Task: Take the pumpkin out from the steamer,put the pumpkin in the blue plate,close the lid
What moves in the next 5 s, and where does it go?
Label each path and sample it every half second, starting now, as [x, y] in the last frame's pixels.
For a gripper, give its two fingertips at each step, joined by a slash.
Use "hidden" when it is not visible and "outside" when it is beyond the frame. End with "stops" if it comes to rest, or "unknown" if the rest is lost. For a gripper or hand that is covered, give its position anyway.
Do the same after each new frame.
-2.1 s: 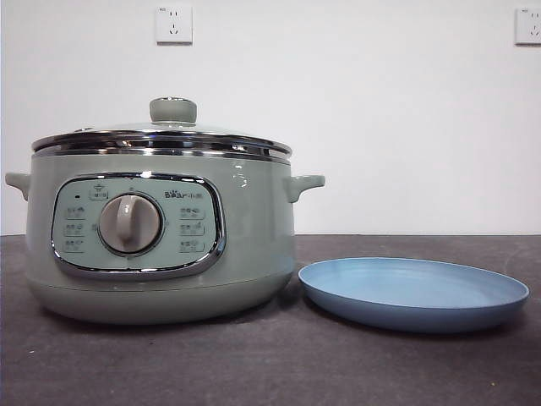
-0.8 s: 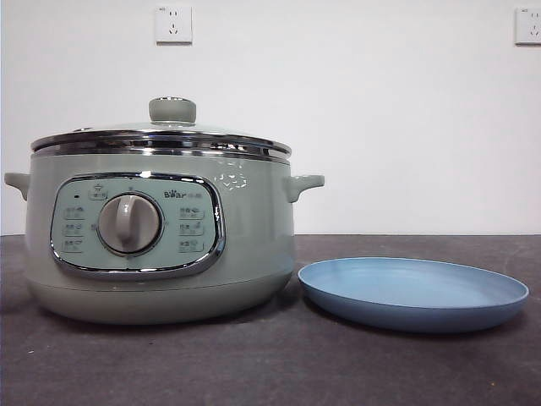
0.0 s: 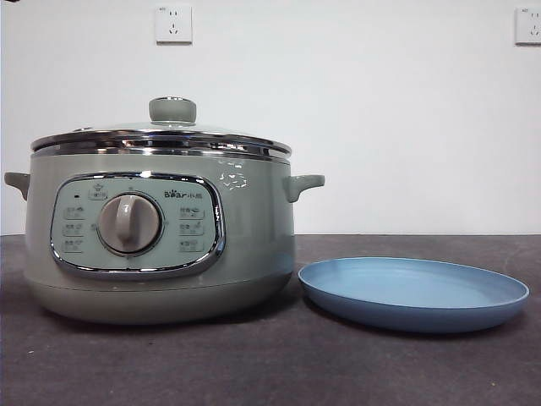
glass steamer lid with knob: [161, 136] [161, 136] [161, 136] [161, 136] [161, 136] [157, 127] [148, 110] [91, 3] hidden hidden hidden
left gripper: outside [22, 5]/[57, 0] [90, 29]/[136, 3] [149, 96]/[202, 69] [150, 121]/[211, 109] [148, 110]/[197, 103] [143, 96]/[183, 91] outside outside outside outside
right gripper: outside [470, 0]/[537, 31] [468, 0]/[536, 36] [467, 0]/[535, 40] [466, 2]/[534, 47] [455, 1]/[523, 44] [436, 0]/[503, 39] [300, 1]/[367, 37] [165, 27]/[239, 90] [111, 162]/[191, 174] [193, 173]/[267, 166]

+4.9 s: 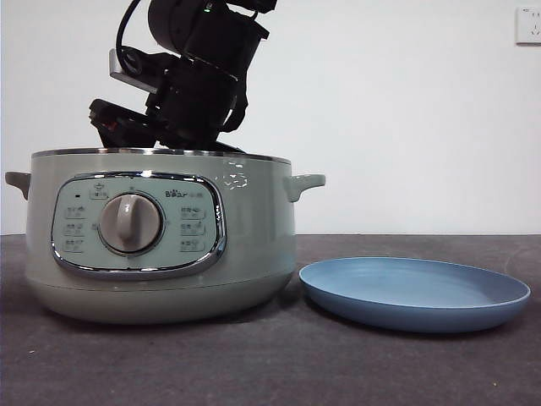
glass steamer lid with knob: hidden [51, 1] [58, 4] [59, 5] [76, 6] [134, 97] [164, 139] stops
small orange pumpkin: hidden [401, 73] [426, 178] [421, 266] [426, 271] stops
left gripper: outside outside outside outside outside [133, 69]/[172, 69] [159, 125]/[201, 123] [139, 118]/[184, 113] [79, 93]/[101, 85] outside outside
right gripper: [123, 210]/[199, 213] [364, 84]/[433, 55] [383, 184]/[464, 168] [378, 269]/[457, 256] [367, 261]/[451, 255] [380, 68]/[465, 89] [399, 23]/[485, 50] [414, 33]/[490, 56] [455, 45]/[489, 54] [493, 54]/[506, 62] [508, 60]/[513, 67]

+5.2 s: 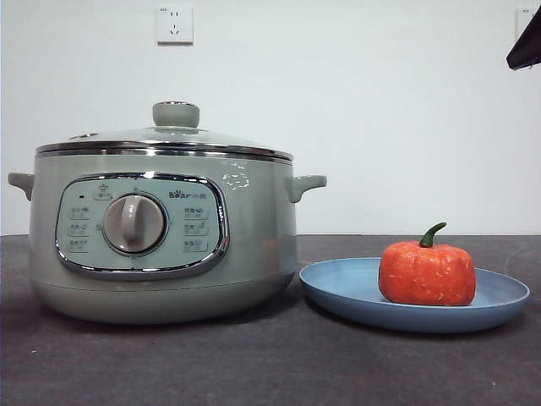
right gripper: [508, 61]/[513, 69] [508, 61]/[513, 69] [508, 61]/[513, 69] [508, 61]/[513, 69] [510, 59]/[515, 67] [537, 38]/[539, 47] outside outside outside outside outside

